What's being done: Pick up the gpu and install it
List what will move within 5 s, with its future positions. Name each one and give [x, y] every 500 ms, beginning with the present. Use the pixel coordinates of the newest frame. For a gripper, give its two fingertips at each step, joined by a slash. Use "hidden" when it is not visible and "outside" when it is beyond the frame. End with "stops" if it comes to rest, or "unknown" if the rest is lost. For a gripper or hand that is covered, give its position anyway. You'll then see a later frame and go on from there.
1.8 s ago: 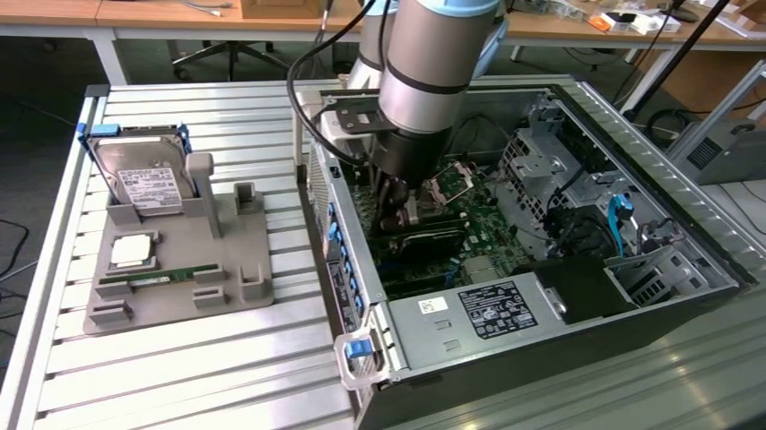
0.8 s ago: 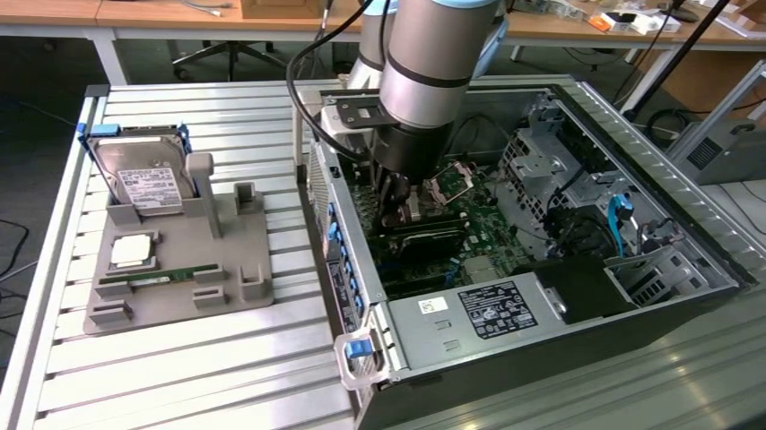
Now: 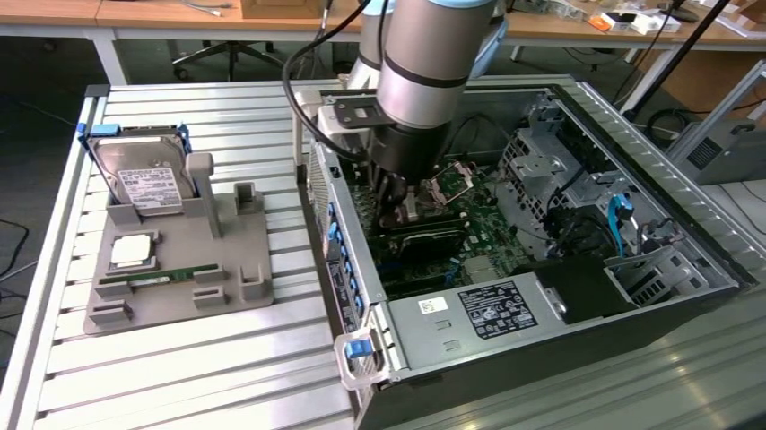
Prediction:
gripper: [380, 229]/[380, 230] [375, 229]/[375, 230] [364, 224]/[364, 224] [359, 226]/[360, 227] [366, 225]/[367, 226] [369, 225]/[369, 225] [370, 226]/[370, 226] [371, 231]/[371, 231] [375, 244]/[375, 244] [375, 249]/[376, 249] [385, 252]/[385, 253]

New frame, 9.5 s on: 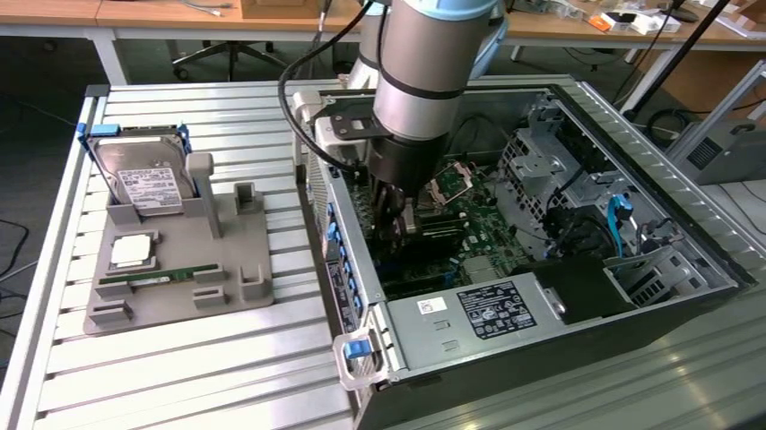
gripper: [380, 240]/[380, 240] [381, 231]/[381, 231] [375, 224]/[375, 224] [373, 224]/[373, 225] [371, 228]/[371, 228] [371, 231]/[371, 231] [371, 232]/[371, 232] [371, 233]/[371, 233] [371, 233]/[371, 233] [371, 233]/[371, 234] [373, 224]/[373, 224]

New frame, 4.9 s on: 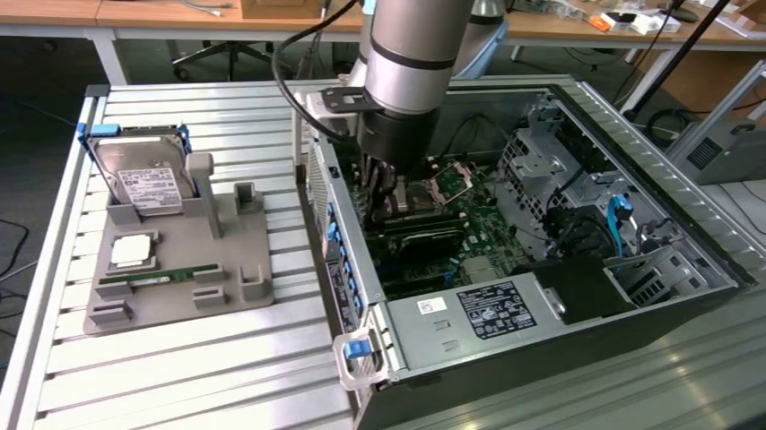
gripper: [373, 226]/[373, 227] [371, 222]/[371, 222] [366, 223]/[366, 223] [363, 224]/[363, 225] [361, 225]/[361, 226] stops

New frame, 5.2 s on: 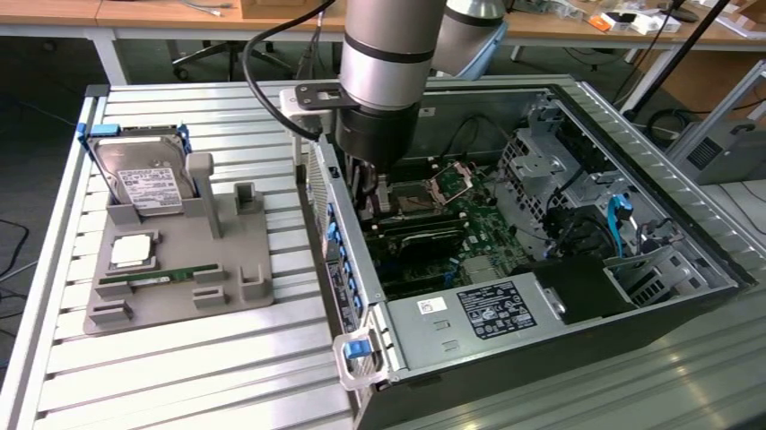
gripper: [356, 227]/[357, 228] [358, 225]/[358, 226] [370, 222]/[371, 222] [385, 220]/[385, 220] [389, 222]/[389, 222] [387, 227]/[387, 227] [384, 231]/[384, 232] [382, 235]/[382, 235] [381, 236]/[382, 236] [385, 225]/[385, 226] [393, 223]/[393, 223]

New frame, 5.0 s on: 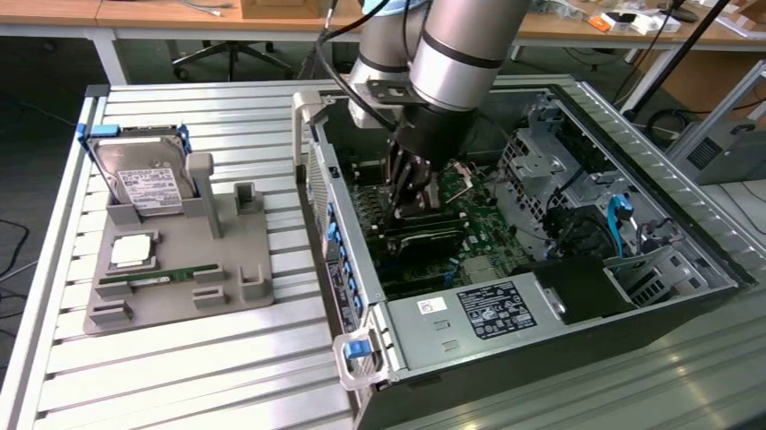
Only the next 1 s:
gripper: [393, 223]/[393, 223] [411, 221]/[411, 221] [442, 217]/[442, 217]

